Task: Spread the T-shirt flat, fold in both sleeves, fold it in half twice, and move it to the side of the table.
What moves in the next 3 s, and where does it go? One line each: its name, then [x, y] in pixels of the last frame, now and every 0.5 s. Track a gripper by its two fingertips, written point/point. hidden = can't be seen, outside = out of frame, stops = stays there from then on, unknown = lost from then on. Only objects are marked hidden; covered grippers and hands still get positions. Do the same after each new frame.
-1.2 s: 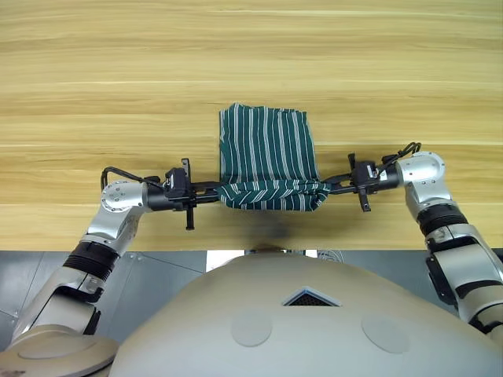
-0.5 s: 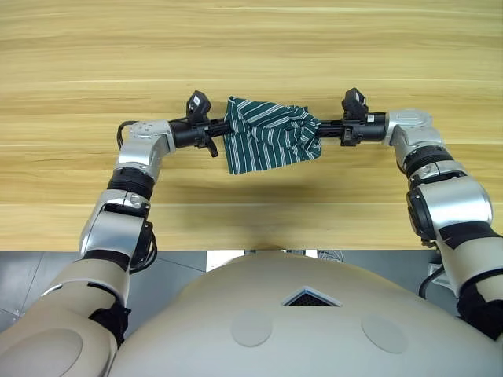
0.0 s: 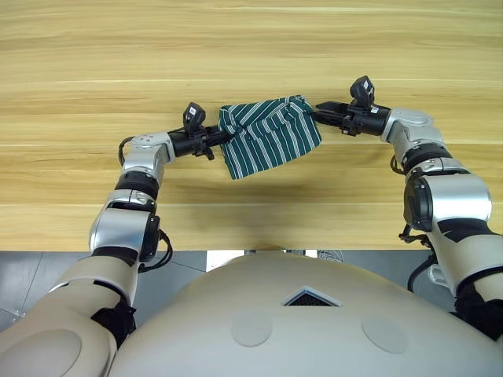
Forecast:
green striped T-shirt: [268, 134] [267, 132] [267, 132] [270, 130] [311, 120] [427, 114] [428, 112]
left gripper: [234, 128]/[237, 135] [202, 104]/[215, 102] [145, 50]/[176, 54] [165, 50]/[201, 65] [171, 52]/[206, 69] [160, 55]/[198, 72] [155, 53]/[193, 71]
right gripper: [315, 106]/[310, 115] [323, 70]/[308, 89] [286, 124]/[287, 158] [264, 115]/[260, 137] [306, 122]/[303, 127] [419, 109]/[414, 111] [420, 106]/[415, 108]

